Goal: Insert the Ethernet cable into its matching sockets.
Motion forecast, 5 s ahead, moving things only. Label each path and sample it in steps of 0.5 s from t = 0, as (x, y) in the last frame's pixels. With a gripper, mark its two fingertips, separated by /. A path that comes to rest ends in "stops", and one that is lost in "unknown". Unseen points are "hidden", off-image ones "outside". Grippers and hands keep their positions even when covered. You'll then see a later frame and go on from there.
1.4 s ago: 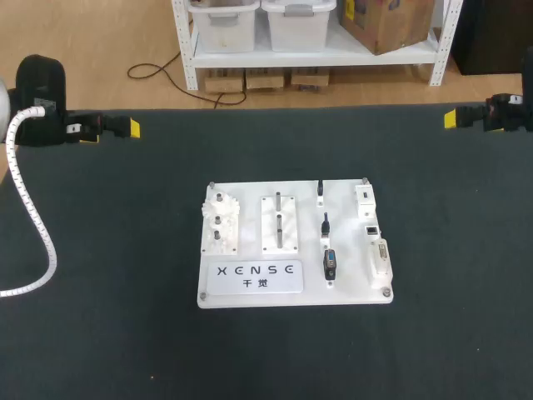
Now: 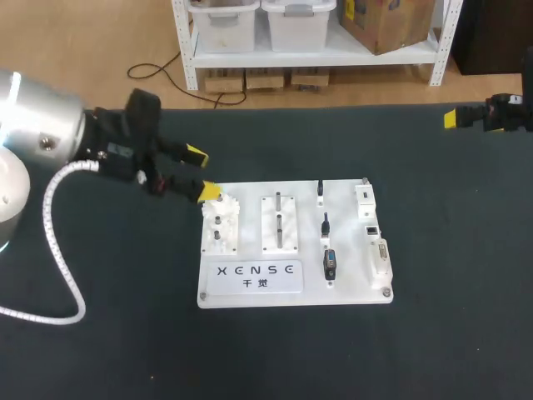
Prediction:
robot's left gripper: (205, 162)/(218, 192) (223, 185)/(216, 226) (223, 197)/(221, 237) (236, 196)/(236, 238) (241, 194)/(238, 234) stops
robot's right gripper: (448, 123)/(484, 126) (448, 123)/(484, 126) (448, 123)/(484, 126) (448, 123)/(484, 126) (445, 126)/(481, 129) (378, 154)/(417, 156) (333, 201)/(380, 198) (312, 223)/(363, 217) (306, 225)/(358, 220) (314, 228)/(342, 224) (323, 227)/(330, 226)

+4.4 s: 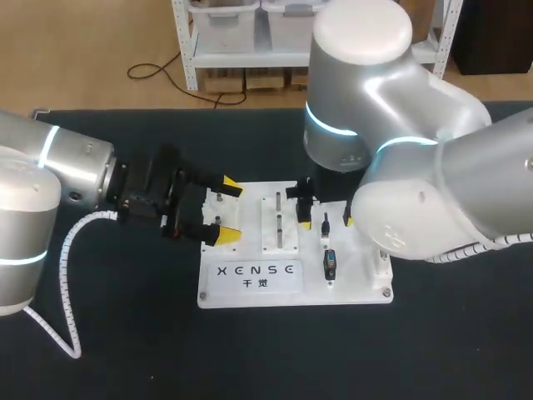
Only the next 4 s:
black Ethernet cable plug: (326, 225) (326, 224) (334, 217) (351, 207) (371, 209) (376, 213) (376, 216) stops
robot's right gripper: (311, 227)/(347, 223) (323, 227)/(331, 226) (326, 224)/(333, 223) (348, 210)/(356, 209) (369, 214)/(376, 213) (372, 219)/(380, 218) (370, 219)/(377, 218) (371, 223)/(378, 223) (372, 224)/(379, 224)

